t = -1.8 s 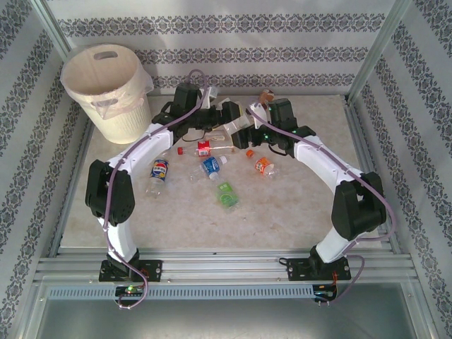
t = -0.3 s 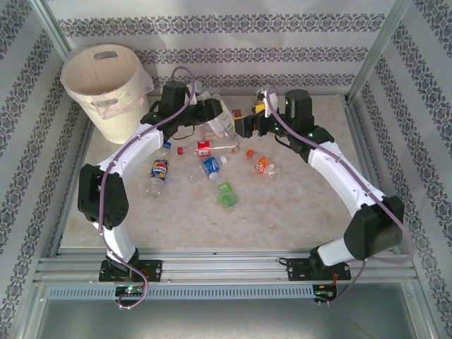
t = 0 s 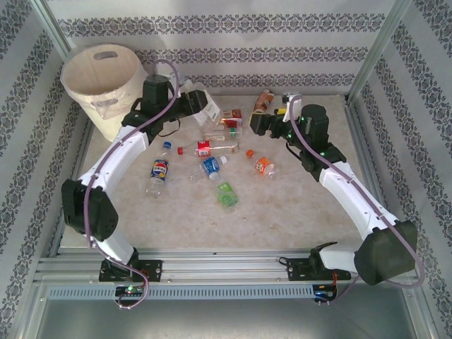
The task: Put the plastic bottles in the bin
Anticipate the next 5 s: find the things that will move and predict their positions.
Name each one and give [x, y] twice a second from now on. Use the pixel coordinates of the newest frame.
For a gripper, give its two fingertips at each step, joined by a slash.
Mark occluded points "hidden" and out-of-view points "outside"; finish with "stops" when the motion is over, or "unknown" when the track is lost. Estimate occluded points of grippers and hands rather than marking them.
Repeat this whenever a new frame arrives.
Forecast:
clear bottle with white label: [201, 105] [164, 73] hidden hidden hidden hidden hidden hidden hidden hidden hidden
robot's left gripper: [196, 102]/[206, 98] [156, 70]/[172, 69] [97, 51]/[115, 47] [85, 68]/[97, 60] [99, 71]/[115, 56] [98, 70]/[117, 53] [132, 71]/[152, 58] [168, 93]/[188, 82] [171, 107]/[191, 96] [168, 110]/[188, 98] [170, 112]/[191, 101]
robot's right gripper: [252, 115]/[273, 112] [260, 111]/[279, 117] [260, 112]/[278, 119] [259, 113]/[276, 121] [264, 112]/[279, 124] [269, 119]/[285, 131] [269, 146]/[292, 152] [267, 166]/[290, 164] [260, 176]/[280, 167] [262, 180]/[276, 173] [263, 176]/[274, 171]

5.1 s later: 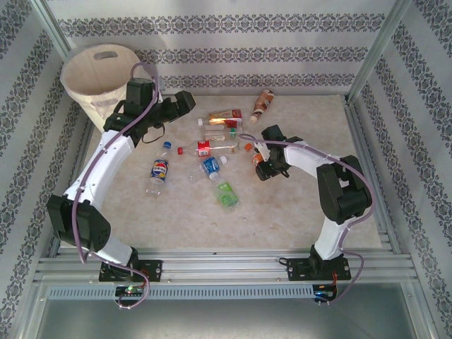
orange-label bottle: [258, 160] [261, 141] [252, 124] [232, 124] [229, 124] [225, 125] [209, 118] [189, 107] hidden hidden hidden
robot's left gripper: [172, 113]/[192, 102] [186, 118]/[204, 108] [214, 126]/[230, 118] [230, 124]/[244, 119] [233, 121]/[242, 119] [230, 123]/[239, 120] [217, 118]/[225, 114] [143, 74]/[156, 70] [71, 66]/[85, 59] [66, 71]/[79, 63] [63, 83]/[84, 67]
robot's right gripper: [263, 175]/[274, 169] [263, 157]/[275, 154] [246, 141]/[257, 141] [227, 143]/[236, 141] [225, 141]/[234, 140] [226, 148]/[242, 142] [245, 140]/[265, 137] [261, 128]/[284, 129] [266, 123]/[289, 127] [267, 125]/[289, 130] [268, 126]/[290, 132]

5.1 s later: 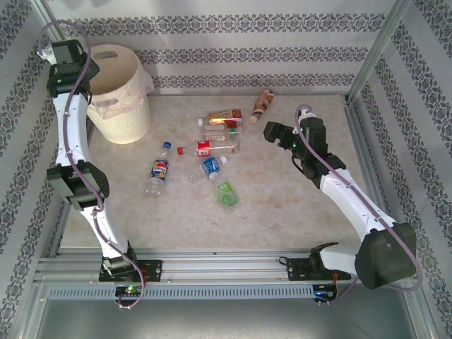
blue-label water bottle: [208, 167] [208, 167] [208, 167] [208, 167] [207, 164] [205, 149] [203, 133] [202, 121] hidden hidden hidden
Coca-Cola bottle: [210, 148] [210, 148] [210, 148] [210, 148] [210, 148] [210, 148] [210, 148] [210, 150] [211, 158] [213, 166] [213, 164]
robot's left gripper: [62, 82]/[83, 65] [99, 82]/[124, 67] [179, 126]/[206, 128] [197, 159]/[214, 168] [197, 162]/[211, 171] [199, 160]/[211, 167] [197, 147]/[209, 153] [172, 85]/[184, 86] [169, 87]/[189, 83] [179, 116]/[202, 110] [175, 125]/[198, 118]
robot's right gripper: [270, 126]/[292, 132] [277, 134]/[298, 143] [273, 142]/[294, 151] [269, 144]/[290, 150] [256, 151]/[277, 152] [256, 151]/[277, 152] [257, 150]/[279, 151] [259, 146]/[281, 147] [260, 147]/[283, 147] [227, 179]/[247, 170] [222, 205]/[235, 195]

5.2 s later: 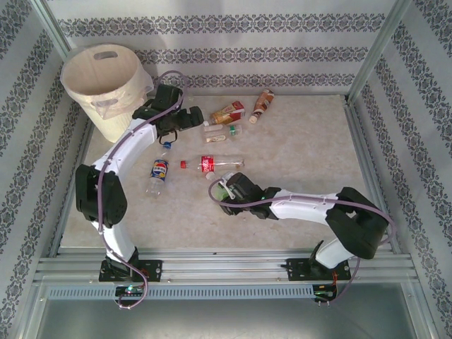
green-label bottle: [222, 192] [227, 146] [219, 143] [206, 134] [189, 117] [153, 82] [108, 45] [116, 65] [121, 72] stops
robot's left gripper: [175, 126]/[198, 119] [185, 127]/[204, 119] [200, 138]/[218, 127] [207, 136]/[216, 130] [190, 117]/[200, 111] [140, 74]/[152, 67] [82, 38]/[97, 30] [101, 64]/[114, 56] [115, 67]/[133, 53] [114, 61]/[133, 47] [120, 66]/[136, 50]
robot's right gripper: [224, 202]/[234, 194] [227, 161]/[237, 157] [212, 150]/[221, 145] [207, 149]/[217, 143] [227, 140]/[244, 131] [244, 134]/[265, 129] [245, 133]/[267, 128] [246, 132]/[268, 128] [250, 130]/[272, 128] [254, 129]/[277, 130] [253, 132]/[275, 133]

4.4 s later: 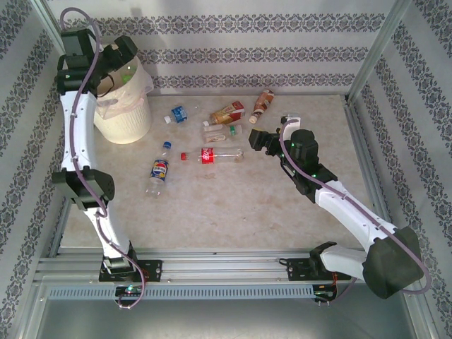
green-label bottle: [123, 71] [121, 72] [119, 72] hidden [114, 88] [114, 88] [114, 88] hidden hidden hidden hidden
Pepsi bottle: [159, 171] [159, 171] [159, 171] [159, 171] [159, 171] [159, 171] [158, 168] [140, 109] [122, 50] [107, 47] [93, 58]
robot's left gripper: [111, 62]/[131, 47] [124, 67]/[141, 52] [97, 65]/[112, 46] [136, 107]/[160, 98] [148, 152]/[172, 149] [151, 162]/[170, 164] [154, 163]/[166, 164] [152, 124]/[164, 123] [124, 51]/[138, 47] [70, 32]/[84, 25] [71, 61]/[86, 52]

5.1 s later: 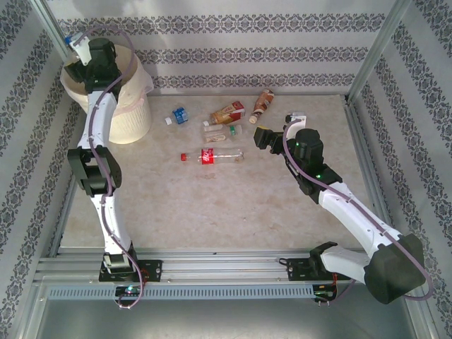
Pepsi bottle: [90, 61] hidden hidden [112, 88] stops
Coca-Cola bottle: [213, 156] [213, 156] [213, 156] [213, 156] [213, 156] [210, 161] [207, 168] [205, 170] [200, 166] [187, 146] [177, 122]
robot's left gripper: [69, 66]/[86, 54] [65, 64]/[88, 47] [86, 67]/[108, 51] [166, 97]/[190, 85] [189, 163]/[204, 145] [195, 167]/[206, 146] [193, 172]/[204, 153] [193, 174]/[204, 160] [192, 168]/[202, 160] [178, 145]/[190, 139] [167, 108]/[182, 106]
robot's right gripper: [259, 127]/[283, 127] [258, 128]/[282, 128] [258, 128]/[281, 128] [251, 133]/[273, 136] [234, 132]/[250, 139] [220, 143]/[234, 151] [210, 160]/[223, 165] [225, 145]/[239, 150] [232, 141]/[248, 143] [239, 129]/[259, 127] [250, 119]/[272, 116]

